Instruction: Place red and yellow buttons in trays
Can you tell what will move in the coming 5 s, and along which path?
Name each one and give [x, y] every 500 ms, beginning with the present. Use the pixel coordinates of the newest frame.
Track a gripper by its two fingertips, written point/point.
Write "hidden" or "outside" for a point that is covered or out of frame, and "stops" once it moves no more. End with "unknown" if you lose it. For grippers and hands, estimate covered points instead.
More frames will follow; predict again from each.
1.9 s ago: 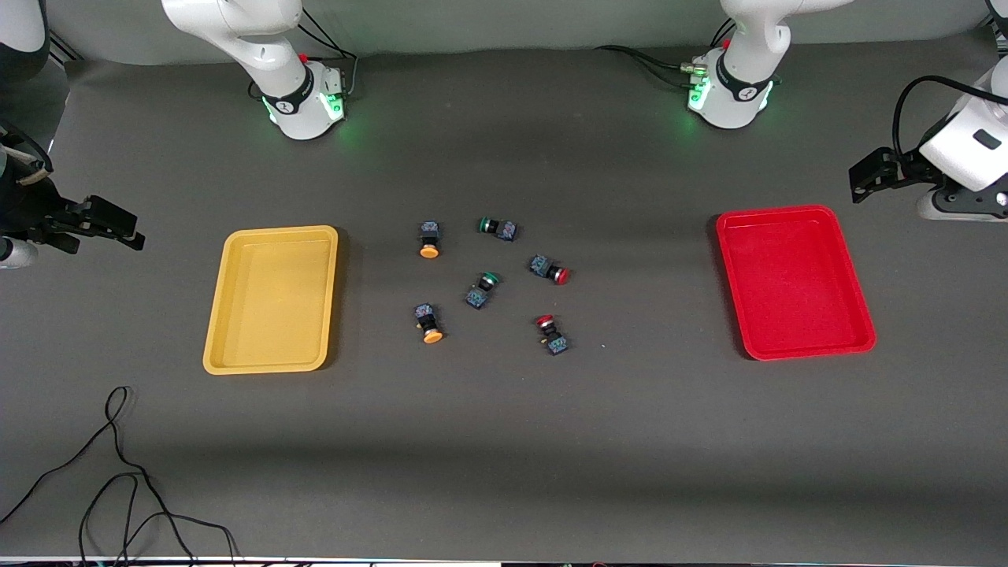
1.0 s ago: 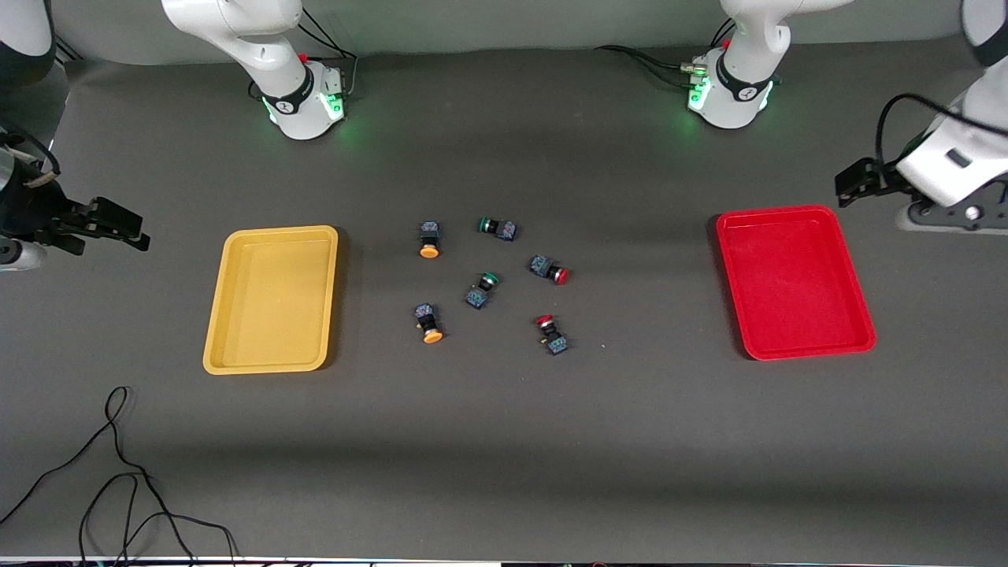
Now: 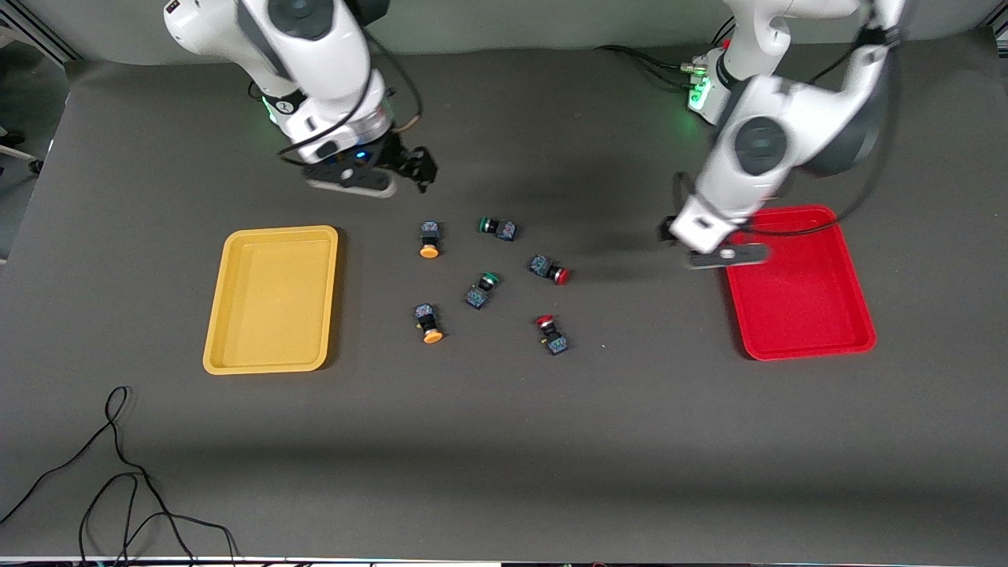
yellow push button: [428, 239] [428, 239] [428, 239] [428, 239] [428, 239] [403, 247] [345, 270] [275, 302] [232, 322] stops
red push button: [548, 269] [548, 269] hidden hidden hidden hidden hidden hidden [748, 250] stops
robot's left gripper: [677, 242]/[724, 236] [582, 270]/[622, 255] [540, 289]/[573, 266] [540, 288]/[564, 271] [544, 282]/[556, 274] [646, 275]/[661, 268] [753, 262]/[768, 256] [748, 260]/[766, 255] [725, 279]/[770, 264] [580, 331]/[617, 305] [531, 346]/[566, 322]
robot's right gripper: [371, 182]/[421, 190] [392, 206]/[436, 210] [409, 240]/[447, 244] [413, 247]/[448, 251] [426, 251]/[440, 252] [409, 251]/[424, 252] [278, 299]/[295, 295] [198, 322]/[213, 319] [227, 334]/[241, 331] [207, 343]/[244, 335] [204, 329]/[249, 321]

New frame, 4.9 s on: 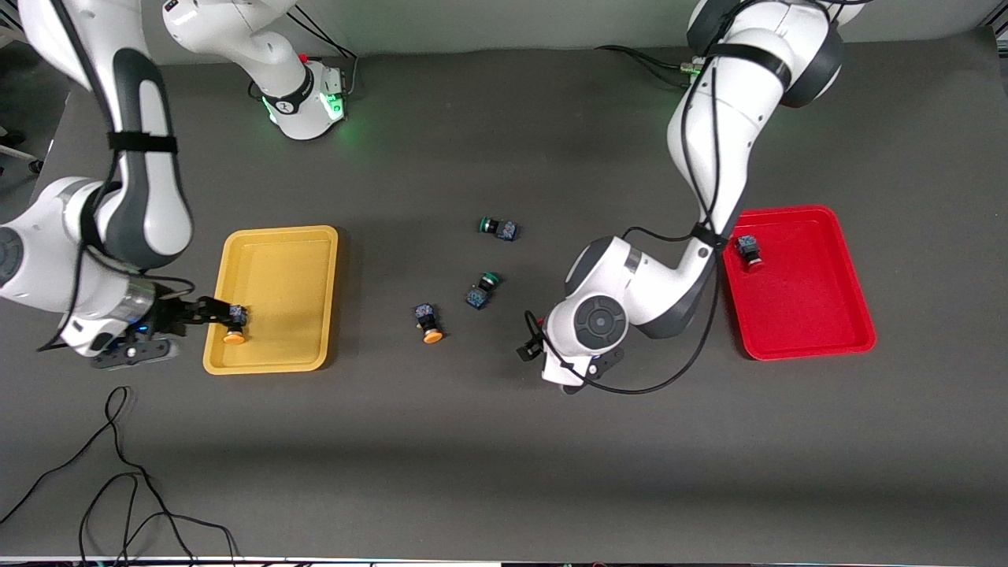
yellow push button: [428, 323] [428, 323] [428, 323] hidden hidden hidden hidden [280, 324] [288, 324] [295, 323] [299, 323]
red push button: hidden hidden hidden [693, 311] [802, 282] [792, 273] stops
robot's left gripper: [532, 347]/[567, 323] [538, 350]/[567, 330] [553, 348]/[570, 337] [692, 332]/[714, 323] [796, 290]/[818, 287] [781, 276]/[801, 275] [788, 281]/[833, 280] [827, 256]/[885, 254] [843, 219]/[909, 217] [854, 226]/[922, 224] [870, 228]/[936, 229]
robot's right gripper: [187, 331]/[232, 323] [326, 323]/[371, 309] [402, 330]/[444, 319] [410, 327]/[450, 319] [419, 324]/[438, 321] [406, 321]/[425, 318] [329, 321]/[350, 321] [244, 321]/[264, 323] [286, 319]/[304, 320] [263, 326]/[302, 329] [213, 322]/[258, 323]

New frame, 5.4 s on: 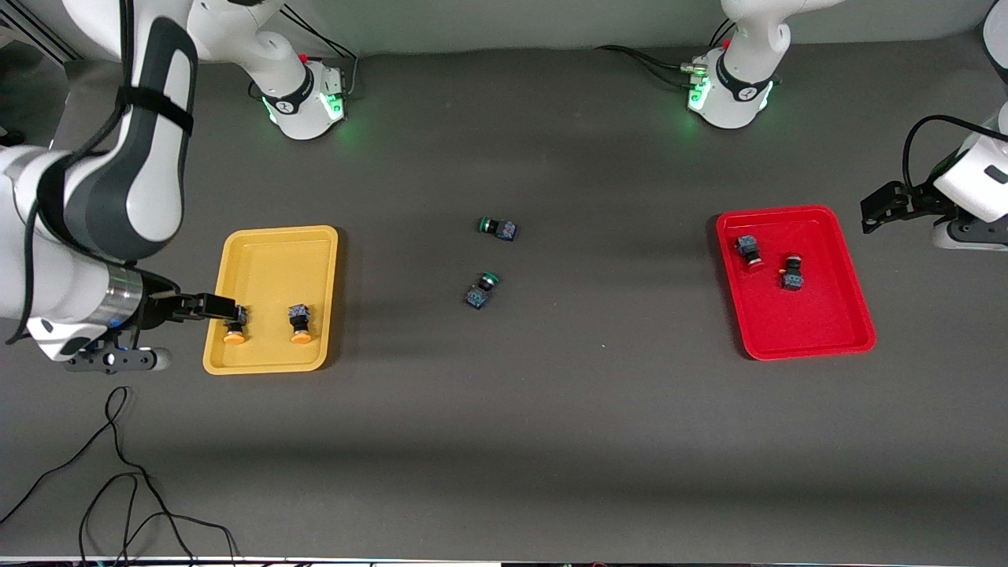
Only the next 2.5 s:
robot's right gripper: [184, 315]/[234, 314] [163, 300]/[217, 299] [110, 282]/[163, 280] [84, 258]/[139, 256] stops

